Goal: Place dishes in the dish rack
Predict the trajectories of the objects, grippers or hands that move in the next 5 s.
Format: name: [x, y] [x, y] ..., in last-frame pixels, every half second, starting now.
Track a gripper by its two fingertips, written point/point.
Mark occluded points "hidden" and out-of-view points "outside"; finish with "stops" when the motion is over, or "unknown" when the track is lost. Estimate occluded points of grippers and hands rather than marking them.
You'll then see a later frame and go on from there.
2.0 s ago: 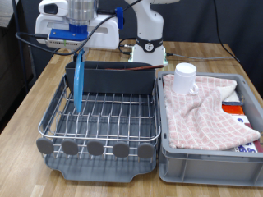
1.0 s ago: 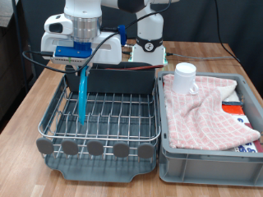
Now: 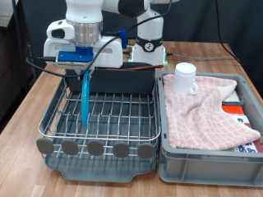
blue plate: [85, 99] [81, 104] [77, 105] [75, 106] stops
gripper: [84, 80]/[85, 80] [77, 81]/[91, 82] [69, 75]/[98, 76] [78, 54]/[110, 52] [96, 31]/[128, 29] [128, 27]/[157, 23] [160, 25]/[188, 21] [167, 28]/[195, 23] [184, 30]/[209, 26] [197, 35]/[219, 31] [197, 48]/[217, 44]

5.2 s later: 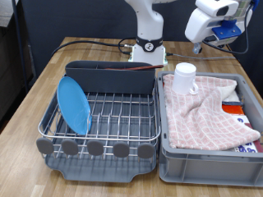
white mug: [185, 79] [185, 79] [185, 79] [185, 79] [185, 79] [185, 79] [185, 79] [184, 78] [185, 76] [187, 66] [186, 55]
gripper: [197, 52]/[217, 47] [199, 52]/[218, 47] [202, 56]/[221, 51] [199, 66]/[217, 61] [192, 76]/[210, 69] [187, 84]/[204, 77] [185, 88]/[202, 80] [187, 88]/[196, 85] [190, 87]/[192, 86] [194, 75]/[196, 75] [191, 60]/[193, 60]

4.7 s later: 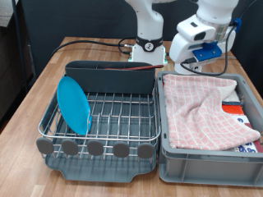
white mug: [188, 59] [185, 53] [176, 60] [167, 67] [160, 78] [158, 92] [156, 103] [154, 113] [152, 122] [151, 134] [150, 144]
gripper: [194, 68]/[196, 67] [190, 61]/[192, 60] [177, 70]/[179, 69] [169, 76]/[171, 76] [163, 86]/[166, 85] [162, 105]/[165, 105] [160, 110]/[163, 110] [158, 114]/[161, 114] [156, 129]/[159, 129] [155, 141]/[158, 141] [153, 151]/[156, 152]

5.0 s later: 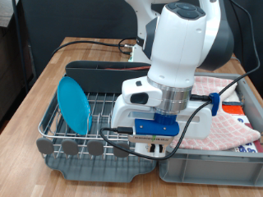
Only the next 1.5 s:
white mug: [150, 144] [149, 151] [149, 157] [148, 163]
gripper: [153, 151]/[156, 152] [149, 156]/[152, 156] [138, 159]/[156, 160] [132, 153]/[168, 152]

